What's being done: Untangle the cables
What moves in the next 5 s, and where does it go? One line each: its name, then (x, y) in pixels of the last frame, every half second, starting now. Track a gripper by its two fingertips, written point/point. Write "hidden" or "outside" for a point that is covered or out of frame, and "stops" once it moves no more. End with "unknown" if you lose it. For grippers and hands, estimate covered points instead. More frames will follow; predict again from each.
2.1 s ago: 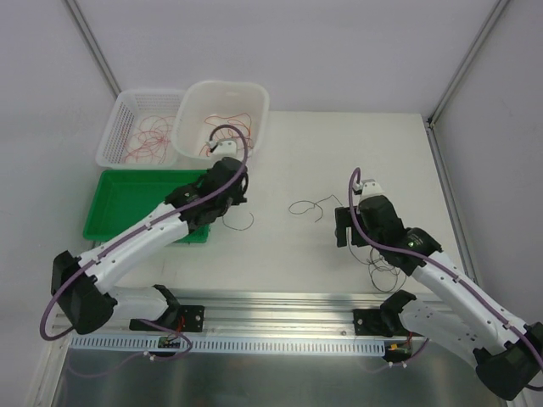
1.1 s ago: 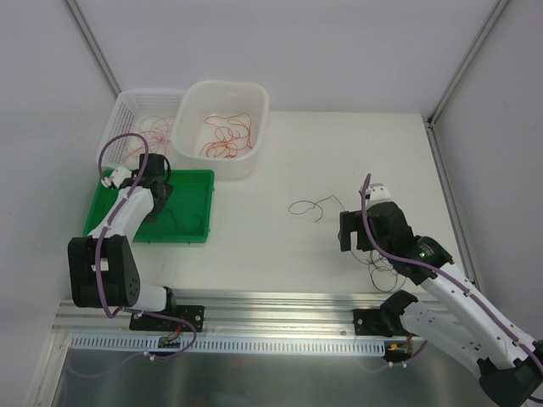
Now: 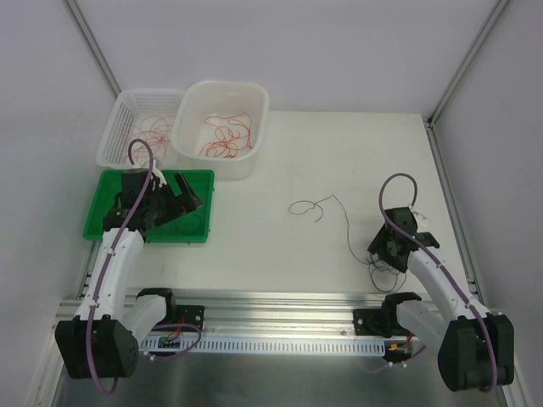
thin black cable: (384, 270) (355, 256) (326, 242) (304, 233) (310, 227) (304, 216) (268, 212) (254, 207) (268, 195) (281, 184) (290, 180)
thin black cable: (343, 231) (323, 229) (304, 226) (290, 225) (299, 229) (310, 231) (274, 229) (257, 221) (284, 210) (312, 199) (385, 174)
robot's left gripper: (177, 213)/(202, 201) (197, 212)/(221, 206) (239, 225)/(263, 228) (272, 229)/(294, 233) (285, 221)/(286, 221) (240, 186)/(240, 186) (235, 176)/(236, 176) (230, 180)/(231, 180) (224, 184)/(224, 184) (180, 184)/(181, 183) (148, 193)/(149, 193)
robot's right gripper: (375, 252)/(392, 263) (339, 234)/(339, 234) (302, 228)/(302, 228) (299, 230)/(299, 230) (320, 227)/(320, 227) (374, 211)/(376, 211) (344, 234)/(362, 231) (288, 235)/(305, 227) (265, 219)/(272, 216) (355, 182)/(355, 182) (434, 163)/(434, 163)

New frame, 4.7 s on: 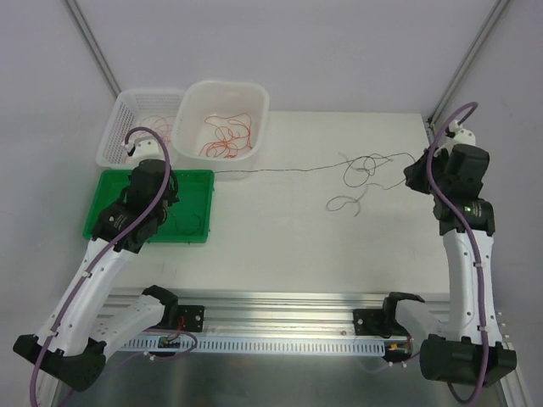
thin black cable: (293, 170) (287, 188) (273, 172) (312, 220) (322, 220) (326, 220) (324, 220) (315, 218) (301, 213) (294, 211) (293, 210)
thin black cable: (372, 181) (397, 168) (386, 145) (345, 197) (338, 219) (338, 226) (336, 229) (330, 233) (319, 238) (312, 238) (310, 237)
robot's left gripper: (161, 186)/(162, 186) (141, 200)/(142, 200) (166, 205)/(167, 205) (225, 232)/(248, 233) (272, 227)/(291, 228) (317, 221)/(334, 225) (326, 220)/(331, 221) (318, 217)/(318, 217) (299, 226)/(300, 226) (296, 223)/(297, 223) (295, 224)/(295, 224)
robot's right gripper: (406, 169)/(406, 169) (443, 151)/(443, 151) (441, 105)/(441, 105) (365, 164)/(365, 164) (357, 175)/(357, 175) (350, 182)/(350, 182) (341, 189)/(341, 189) (329, 199)/(340, 196) (335, 205)/(360, 201) (327, 223)/(341, 224) (307, 213)/(317, 215)

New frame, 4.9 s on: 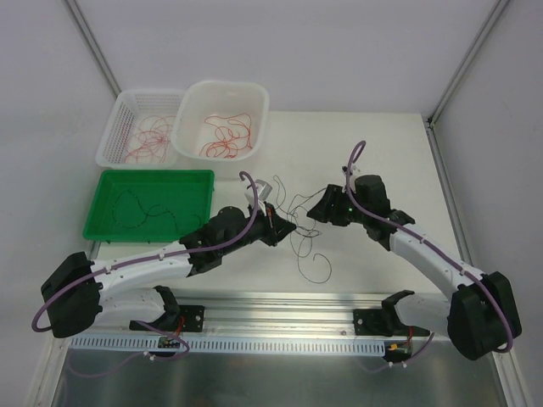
thin black cable: (293, 210) (293, 210) (261, 201) (258, 201) (255, 176) (223, 154) (204, 145) (197, 140) (187, 135) (167, 134) (151, 140)
thin black cable: (311, 237) (310, 237) (349, 207) (373, 219) (358, 247) (353, 256) stops
robot's left gripper: (295, 224)/(296, 224) (294, 222)/(294, 222) (239, 210)/(239, 210) (229, 216)/(229, 216) (239, 181)/(240, 181) (197, 132)/(198, 132) (150, 115)/(152, 115) (126, 120)/(128, 119) (154, 100)/(155, 101) (135, 96)/(136, 96) (110, 114)/(111, 114)
robot's right gripper: (308, 213)/(319, 215) (306, 219)/(306, 220) (374, 196)/(374, 196) (399, 183)/(399, 183) (357, 241)/(358, 241) (339, 236)/(362, 242) (337, 236)/(363, 242) (339, 238)/(364, 242) stops

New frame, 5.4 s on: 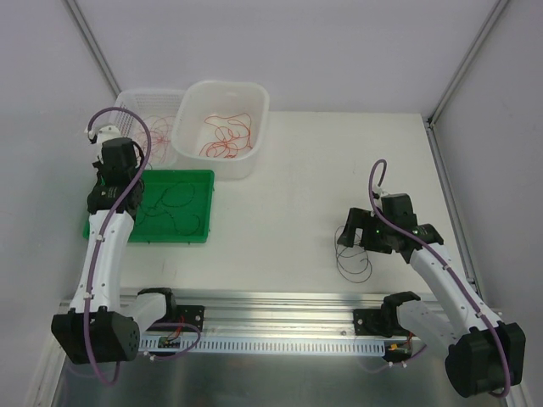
thin black cable: (161, 192) (154, 198) stops
thin black cable: (353, 256) (353, 256) (353, 256) (352, 256) (345, 253) (333, 244) (312, 245) (296, 249) (296, 244) (268, 207) (208, 192)
robot's left gripper: (119, 177)/(120, 177) (130, 203)/(142, 196) (137, 208)/(167, 193) (173, 207)/(200, 202) (194, 209)/(220, 209) (240, 223)/(261, 231) (271, 226)/(291, 240) (290, 230)/(306, 241) (301, 237)/(302, 237) (275, 203)/(276, 203) (198, 178)/(199, 178)
robot's right gripper: (339, 241)/(364, 246) (342, 243)/(369, 247) (361, 243)/(389, 253) (347, 245)/(369, 253) (346, 250)/(346, 250) (321, 226)/(321, 226) (303, 229)/(303, 229) (298, 234)/(298, 234) (300, 232)/(302, 230) (302, 239)/(325, 221) (315, 242)/(338, 223)

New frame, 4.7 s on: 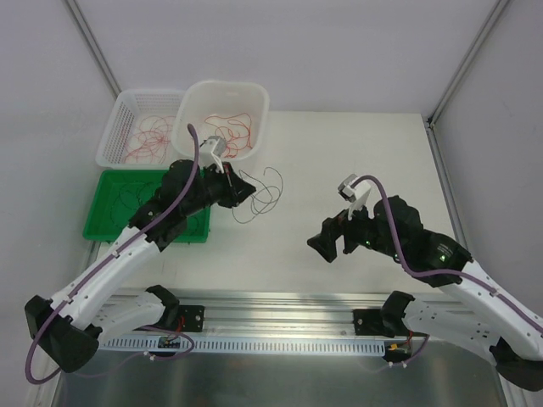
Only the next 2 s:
thin black cable: (258, 194) (183, 191) (183, 215) stops
robot's left gripper: (254, 187)/(255, 187) (180, 180)/(181, 180) (156, 202)/(182, 189) (142, 206)/(173, 195) (116, 243)/(152, 240)
robot's right gripper: (308, 240)/(331, 220) (316, 243)/(339, 224) (322, 247)/(346, 228) (354, 238)/(386, 228) (411, 244)/(442, 245)

